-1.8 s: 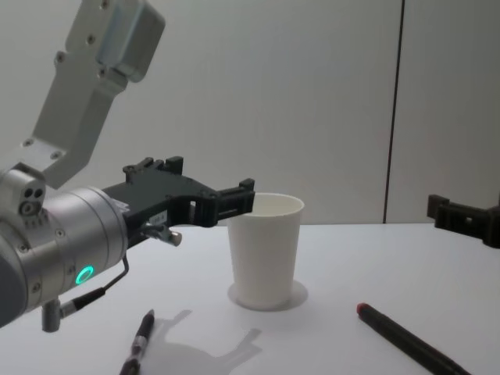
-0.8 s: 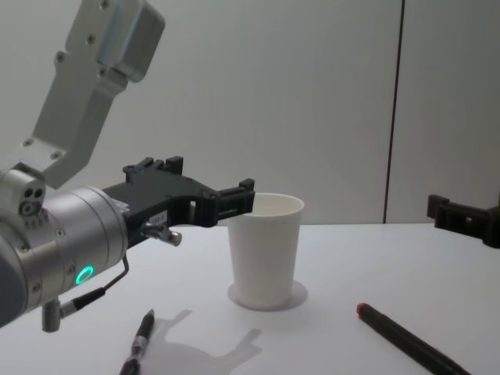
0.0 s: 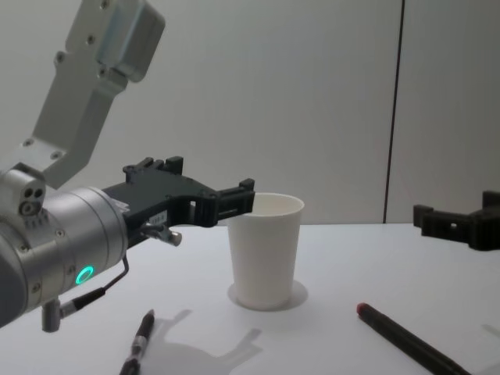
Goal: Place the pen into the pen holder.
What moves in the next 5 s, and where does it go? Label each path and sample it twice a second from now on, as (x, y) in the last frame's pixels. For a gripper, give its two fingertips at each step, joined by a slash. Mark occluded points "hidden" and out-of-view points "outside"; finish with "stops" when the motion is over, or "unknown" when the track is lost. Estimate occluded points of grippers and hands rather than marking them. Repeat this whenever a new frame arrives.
black marker with red ends: (416, 346) (416, 346) (416, 346) (416, 346) (416, 346) (418, 349) (420, 347) (429, 309) (424, 249) (415, 186) (413, 153)
right black gripper: (418, 215)/(487, 201) (399, 251)/(466, 239) (382, 288)/(448, 277) (372, 318)/(435, 308) (377, 338)/(430, 330) (399, 343)/(423, 339) (405, 343)/(422, 339) (408, 299)/(426, 294) (402, 238)/(422, 231) (395, 175)/(415, 166) (393, 144)/(414, 133)

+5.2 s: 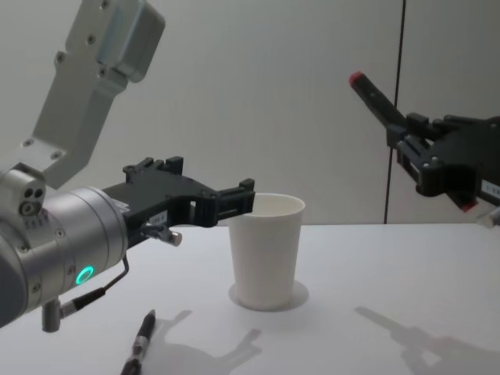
black marker with red ends: (412, 142) (398, 120) (382, 105) (370, 95) (355, 91) (342, 87) (326, 79) (301, 83) (281, 96) (266, 112) (264, 171)
right black gripper: (394, 134)/(414, 123) (382, 115)/(402, 103) (370, 102)/(387, 90) (359, 93)/(376, 82) (346, 89)/(362, 79) (333, 85)/(349, 76) (316, 76)/(333, 67) (291, 80)/(307, 70) (271, 93)/(288, 84) (256, 109)/(272, 101) (234, 121)/(265, 107)

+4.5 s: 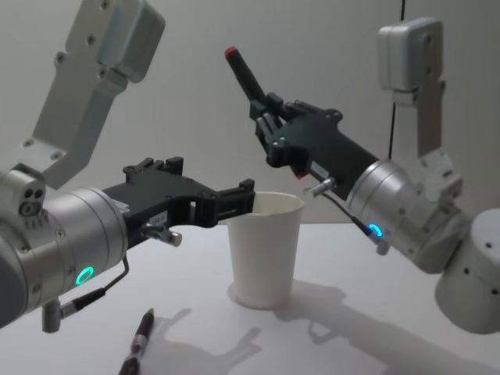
black marker with red ends: (266, 112) (264, 171) (262, 229) stops
left black gripper: (177, 164)/(248, 187) (177, 164)/(248, 187) (177, 164)/(248, 187) (177, 164)/(248, 187) (177, 164)/(248, 187) (177, 164)/(248, 187) (177, 164)/(248, 187) (177, 164)/(248, 187) (177, 164)/(248, 187) (173, 170)/(244, 193) (164, 185)/(234, 208)
right black gripper: (256, 109)/(272, 101) (234, 121)/(265, 107) (212, 133)/(259, 112) (216, 125)/(270, 102) (225, 112)/(286, 88) (264, 86)/(332, 65) (340, 82)/(416, 67) (427, 112)/(498, 103) (475, 141)/(498, 134) (488, 150)/(498, 144) (492, 153)/(498, 147)

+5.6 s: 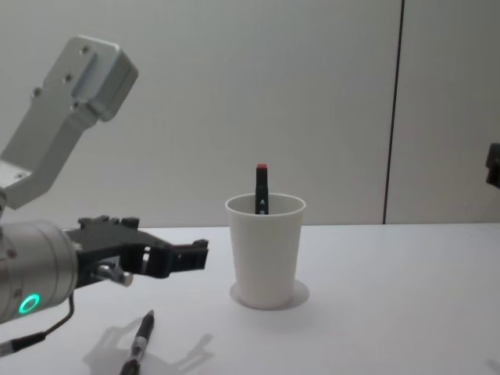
black and silver ballpoint pen: (138, 348) (138, 348) (138, 348) (138, 348) (138, 348) (138, 348) (138, 348) (138, 348) (138, 349) (135, 347) (129, 325)
left black gripper: (132, 225)/(202, 248) (99, 265)/(173, 281) (103, 288)/(175, 305) (106, 312)/(177, 329) (109, 335)/(179, 352) (106, 333)/(173, 350) (105, 332)/(167, 348) (118, 335)/(161, 346) (139, 338)/(154, 343) (140, 335)/(150, 339) (134, 309)/(145, 313)

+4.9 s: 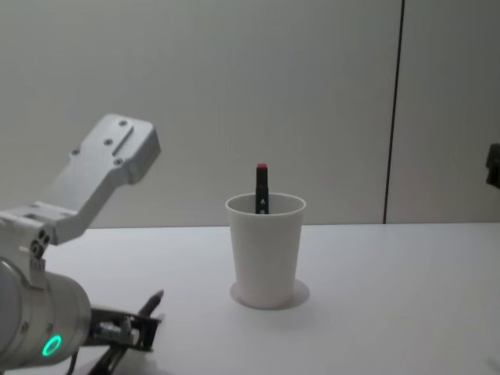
black and silver ballpoint pen: (127, 337) (137, 280) (147, 223) (169, 169) (213, 129) (263, 120) (311, 124) (333, 129) (338, 133) (343, 138) (344, 139)
left black gripper: (133, 321)/(144, 324) (139, 263)/(152, 266) (145, 205)/(161, 208) (164, 151)/(181, 155) (207, 112)/(225, 119) (255, 106)/(272, 117) (302, 115)/(315, 131) (323, 121)/(335, 139) (327, 125)/(339, 144) (332, 129)/(343, 148) (333, 130)/(344, 149)
right black gripper: (494, 155)/(498, 148) (494, 155)/(498, 148) (494, 155)/(498, 148) (494, 155)/(498, 148) (494, 155)/(498, 148) (493, 155)/(498, 149) (492, 155)/(498, 149) (484, 152)/(498, 148) (473, 147)/(498, 145) (461, 142)/(498, 142) (443, 135)/(498, 138)

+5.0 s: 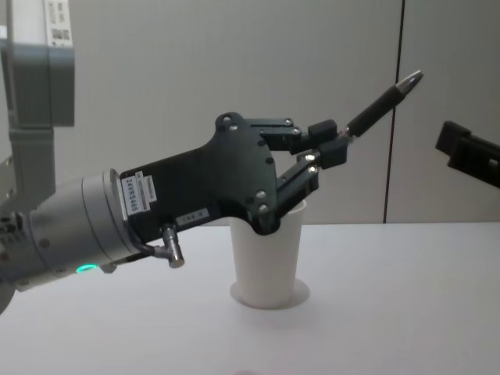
black and silver ballpoint pen: (344, 139) (344, 139) (344, 139) (344, 139) (344, 139) (344, 139) (348, 144) (352, 149) (352, 144) (352, 139) (352, 133)
left black gripper: (333, 130)/(344, 149) (333, 130)/(344, 149) (333, 130)/(344, 149) (333, 130)/(344, 149) (333, 130)/(344, 149) (333, 130)/(344, 149) (333, 130)/(343, 150) (333, 130)/(342, 150) (333, 130)/(344, 151) (333, 129)/(345, 152) (328, 116)/(358, 165)
right black gripper: (443, 135)/(498, 138) (417, 122)/(493, 126) (387, 104)/(462, 116) (374, 94)/(442, 108) (365, 98)/(430, 114) (355, 99)/(410, 115) (361, 98)/(398, 108) (366, 96)/(386, 102) (366, 91)/(386, 97) (366, 85)/(387, 92) (368, 80)/(388, 86)

